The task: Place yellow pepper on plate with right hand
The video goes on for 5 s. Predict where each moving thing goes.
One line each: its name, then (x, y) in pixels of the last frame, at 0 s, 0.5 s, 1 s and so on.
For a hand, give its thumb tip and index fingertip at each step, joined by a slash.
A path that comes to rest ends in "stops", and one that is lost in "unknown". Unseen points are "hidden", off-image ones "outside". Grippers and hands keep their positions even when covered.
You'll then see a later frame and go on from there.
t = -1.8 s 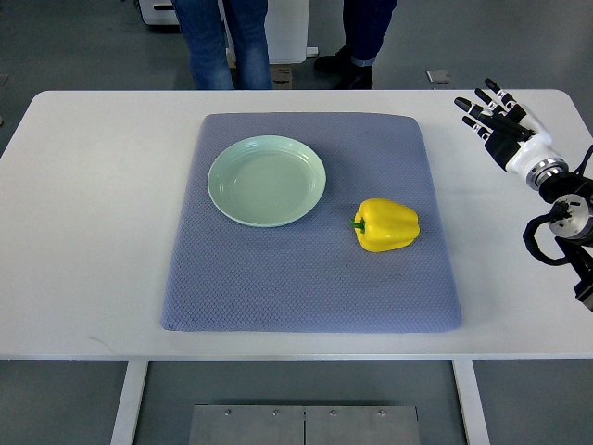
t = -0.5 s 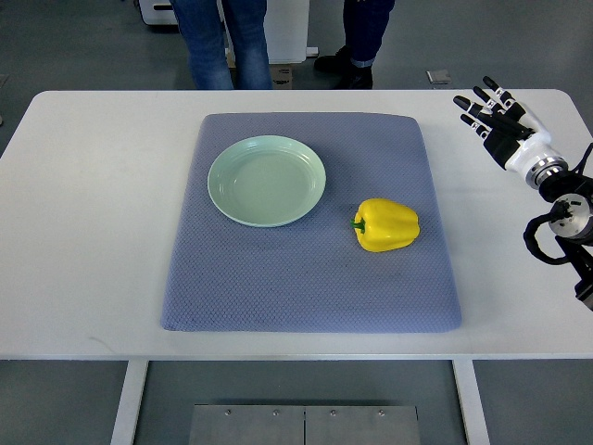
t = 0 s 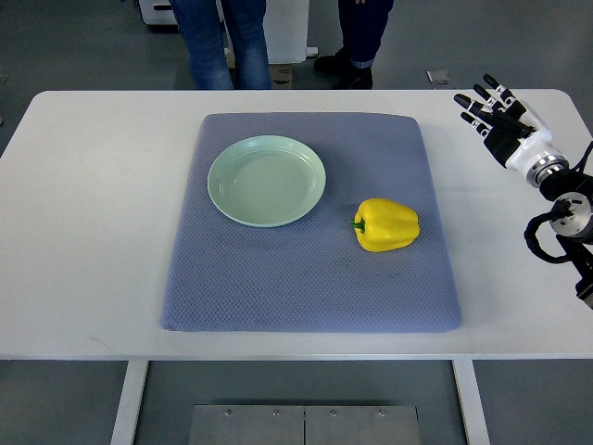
yellow bell pepper: (386, 224) (386, 224) (386, 224) (386, 224) (386, 224) (386, 224) (386, 224) (386, 224) (386, 225) (387, 223) (373, 207)
right robot hand: (456, 97)/(485, 76) (456, 99)/(486, 77) (435, 127)/(448, 86) (415, 156)/(411, 96) (396, 186)/(377, 113) (386, 220)/(356, 153) (381, 239)/(348, 179) (381, 250)/(348, 195) (384, 252)/(352, 203) (382, 247)/(355, 203) (365, 230)/(342, 188)

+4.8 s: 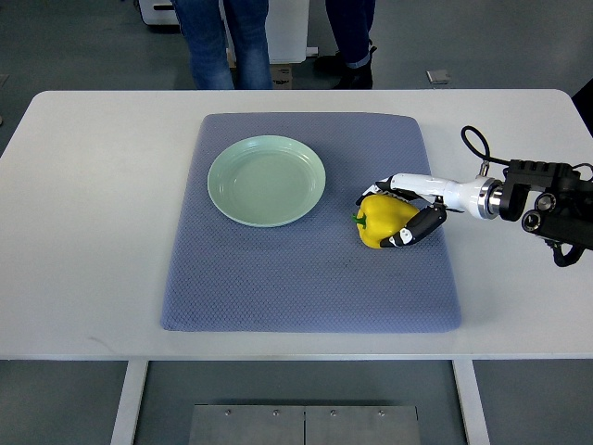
yellow bell pepper: (388, 221) (355, 191) (321, 162) (293, 161) (284, 162) (286, 172) (281, 182) (281, 190) (282, 195) stops
right robot hand: (381, 244)/(357, 202) (345, 214)/(325, 171) (310, 185)/(294, 139) (279, 183)/(269, 137) (267, 182)/(266, 134) (269, 190)/(272, 143) (264, 201)/(266, 154) (266, 211)/(264, 154) (267, 214)/(262, 147) (260, 188)/(262, 121) (288, 139)/(303, 81)

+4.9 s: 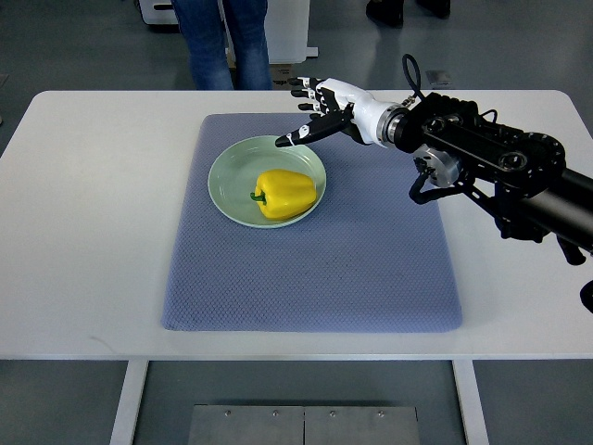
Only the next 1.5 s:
right robot hand: (276, 143)/(289, 82) (335, 126)/(358, 79) (394, 110)/(428, 77) (413, 116)/(449, 88)

